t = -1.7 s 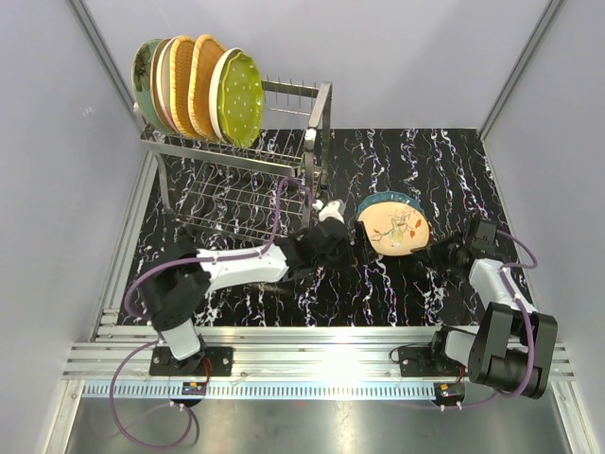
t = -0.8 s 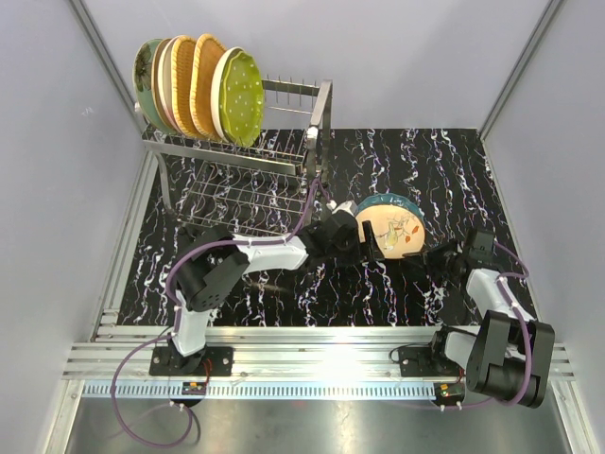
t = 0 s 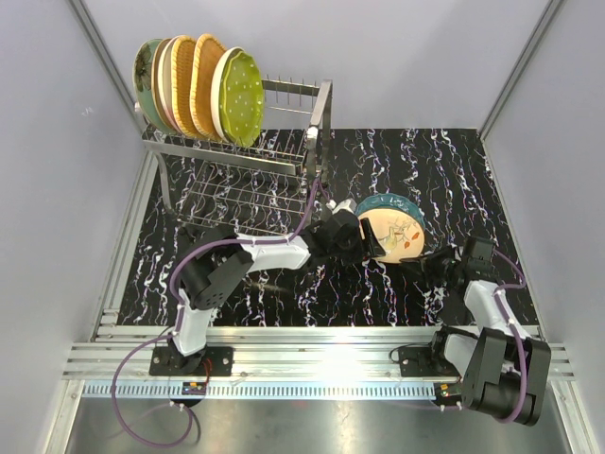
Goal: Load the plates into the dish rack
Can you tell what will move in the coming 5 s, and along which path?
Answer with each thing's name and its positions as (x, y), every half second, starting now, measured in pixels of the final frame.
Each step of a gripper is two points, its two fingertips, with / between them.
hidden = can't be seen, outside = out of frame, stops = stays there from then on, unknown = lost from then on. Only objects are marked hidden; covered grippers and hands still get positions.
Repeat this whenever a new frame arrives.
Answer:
cream plate with bird pattern: (390, 236) (394, 237) (397, 243) (400, 249) (404, 256) (401, 263) (376, 285) (355, 301) (344, 307) (340, 310) (339, 314)
robot's left gripper: (366, 257)/(383, 252) (368, 257)/(376, 254) (373, 255)/(378, 253) (376, 255)/(379, 254) (378, 256)/(379, 255) (375, 260)/(376, 260) (356, 281)/(358, 281) (305, 296)/(306, 296) (303, 303)/(304, 303) (304, 307)/(306, 307) (303, 305)/(318, 301)
robot's right gripper: (401, 262)/(401, 262) (401, 266)/(401, 266) (398, 266)/(399, 274) (395, 258)/(401, 279) (398, 253)/(404, 275) (400, 248)/(406, 270) (403, 248)/(409, 266) (400, 258)/(407, 269) (387, 273)/(395, 283) (378, 283)/(388, 292) (369, 288)/(379, 296)

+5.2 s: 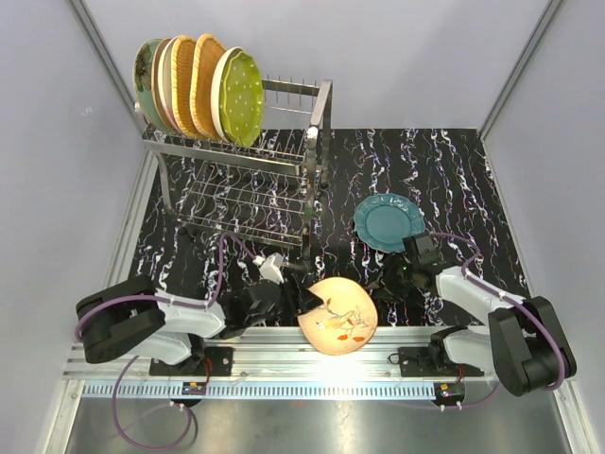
cream plate with bird pattern: (337, 316) (344, 317) (332, 315) (314, 299) (311, 271) (322, 229) (323, 184) (318, 142) (298, 108) (277, 87) (251, 76)
robot's left gripper: (307, 305)/(322, 301) (315, 310)/(316, 310) (309, 308)/(309, 308) (282, 294)/(282, 294) (277, 260)/(277, 260) (287, 222)/(287, 222) (288, 173)/(288, 173) (281, 132)/(281, 132) (259, 103)/(259, 103) (236, 90)/(236, 90) (204, 75)/(204, 75)
robot's right gripper: (365, 287)/(374, 295) (361, 280)/(369, 289) (359, 269)/(373, 280) (359, 273)/(374, 284) (356, 279)/(368, 290) (355, 285)/(366, 295) (358, 274)/(369, 283) (372, 221)/(379, 224) (347, 190)/(354, 192) (336, 165)/(344, 166) (334, 170)/(342, 171)

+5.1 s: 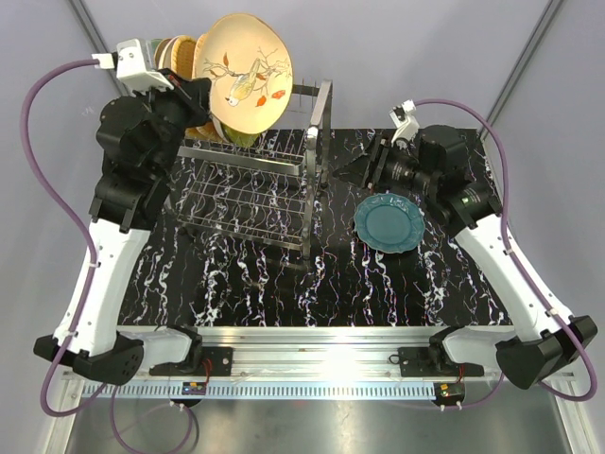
cream plate with bird pattern: (244, 74) (261, 87) (269, 79) (263, 81) (261, 85) (259, 90) (257, 93) (253, 97) stops
robot's left gripper: (206, 78)/(206, 78) (231, 86)/(231, 86) (243, 71)/(243, 71) (235, 71)/(235, 71) (229, 73)/(229, 73) (239, 89)/(239, 89) (237, 91)/(239, 91) (227, 88)/(240, 89) (180, 77)/(229, 77) (159, 160)/(205, 161) (192, 200)/(232, 205)
robot's right gripper: (334, 173)/(343, 174) (333, 185)/(342, 186) (333, 190)/(342, 191) (331, 193)/(341, 194) (330, 196)/(340, 197) (331, 200)/(341, 202) (330, 203)/(341, 205) (331, 205)/(342, 206) (344, 205)/(359, 209) (405, 227)/(417, 243) (406, 245)/(415, 264)

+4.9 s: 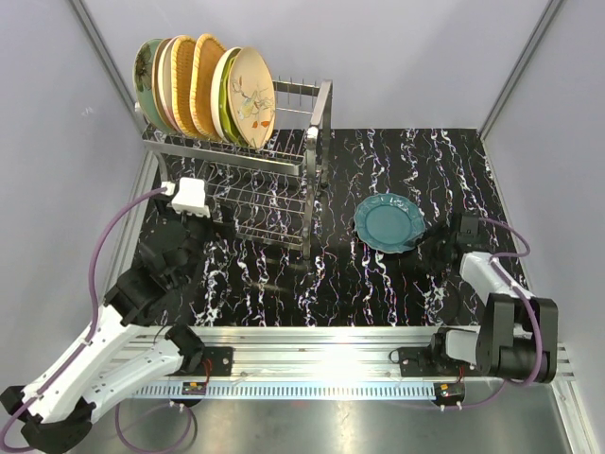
teal scalloped plate: (389, 223) (389, 223) (388, 221) (392, 230) (389, 249) (373, 263) (359, 271) (349, 273) (347, 273) (345, 276) (344, 279)
robot's left gripper: (192, 199)/(232, 204) (197, 200)/(237, 207) (207, 202)/(245, 211) (252, 227)/(281, 234) (282, 261)/(302, 261) (288, 273)/(307, 269) (296, 293)/(314, 285) (310, 304)/(328, 293) (326, 298)/(340, 287) (324, 294)/(332, 287) (324, 293)/(327, 291)
robot's right gripper: (407, 244)/(417, 262) (405, 232)/(410, 247) (405, 240)/(406, 243) (413, 243)/(414, 245) (407, 263)/(408, 264) (394, 278)/(395, 279) (378, 287)/(378, 288) (367, 291)/(368, 292) (363, 292)/(363, 293) (362, 296)/(362, 297) (361, 300)/(364, 307)

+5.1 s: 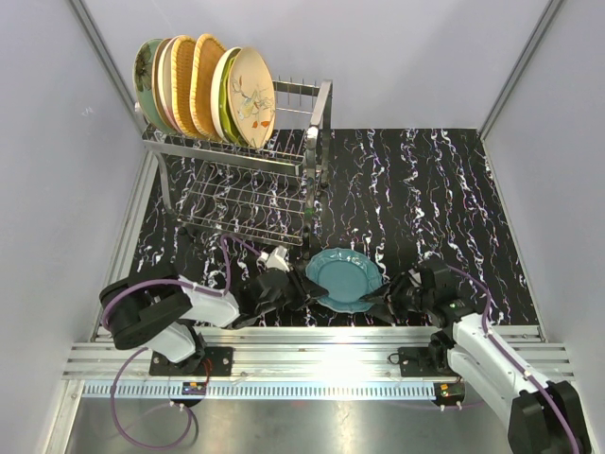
teal scalloped plate: (344, 280) (342, 287) (332, 297) (317, 301) (304, 287) (288, 249) (271, 197) (266, 140) (266, 111) (268, 103) (269, 94)
robot's left gripper: (323, 294)/(327, 291) (320, 294)/(323, 293) (305, 299)/(307, 298) (287, 296)/(289, 296) (271, 283)/(273, 284) (262, 230)/(264, 231) (237, 180)/(240, 181) (241, 125)/(244, 126) (236, 78)/(240, 78) (256, 57)/(259, 58) (261, 56)/(263, 57)
robot's right gripper: (360, 299)/(364, 309) (359, 300)/(369, 318) (361, 287)/(373, 305) (361, 259)/(375, 274) (359, 261)/(374, 276) (357, 271)/(369, 284) (354, 277)/(365, 290) (354, 278)/(364, 291) (353, 279)/(364, 292) (352, 281)/(364, 294) (347, 276)/(358, 288)

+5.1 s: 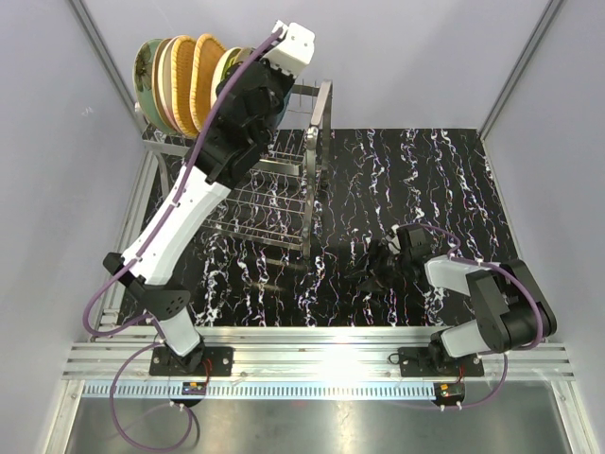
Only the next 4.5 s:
robot's left gripper: (264, 60)/(267, 61) (268, 71)/(270, 72) (263, 75)/(266, 76) (259, 76)/(261, 77) (252, 75)/(254, 76) (257, 76)/(260, 77) (244, 71)/(259, 76) (227, 62)/(265, 72) (185, 104)/(235, 114) (189, 204)/(229, 211)
robot's right gripper: (346, 275)/(358, 287) (345, 274)/(357, 285) (345, 274)/(356, 285) (345, 274)/(356, 285) (345, 274)/(356, 285) (344, 271)/(355, 283) (343, 271)/(354, 282) (344, 271)/(356, 282) (349, 248)/(364, 256) (362, 227)/(382, 234)

